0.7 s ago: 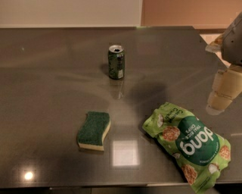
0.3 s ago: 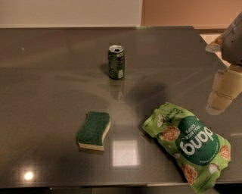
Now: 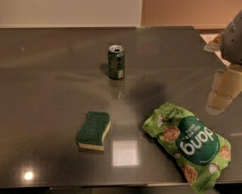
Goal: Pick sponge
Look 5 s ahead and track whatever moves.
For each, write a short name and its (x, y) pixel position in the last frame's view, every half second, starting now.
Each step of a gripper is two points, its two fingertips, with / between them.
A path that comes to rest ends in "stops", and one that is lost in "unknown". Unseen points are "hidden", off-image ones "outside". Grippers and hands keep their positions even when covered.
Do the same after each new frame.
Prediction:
green and yellow sponge: (94, 131) (94, 131) (94, 131) (94, 131) (94, 131) (94, 131) (94, 131) (94, 131) (94, 133) (93, 132) (94, 125)
robot gripper: (213, 112)/(206, 48) (195, 118)/(182, 54) (168, 124)/(155, 61) (143, 130)/(130, 69) (125, 135)/(115, 77) (113, 144)/(105, 86) (103, 152)/(96, 94) (97, 156)/(92, 102) (94, 152)/(90, 111) (92, 147)/(89, 115) (92, 140)/(90, 107)

